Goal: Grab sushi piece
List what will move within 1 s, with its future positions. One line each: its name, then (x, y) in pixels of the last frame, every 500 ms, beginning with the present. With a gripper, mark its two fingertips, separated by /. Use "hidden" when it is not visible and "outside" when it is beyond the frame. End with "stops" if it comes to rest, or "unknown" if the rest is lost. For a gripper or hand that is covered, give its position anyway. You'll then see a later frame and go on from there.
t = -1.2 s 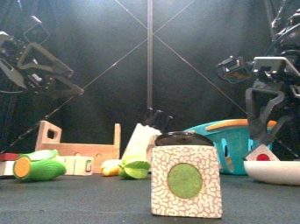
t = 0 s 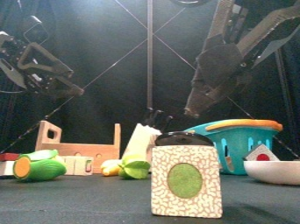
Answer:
right gripper: (198, 87)/(190, 115) (189, 138)/(182, 147) (191, 184)/(185, 176)

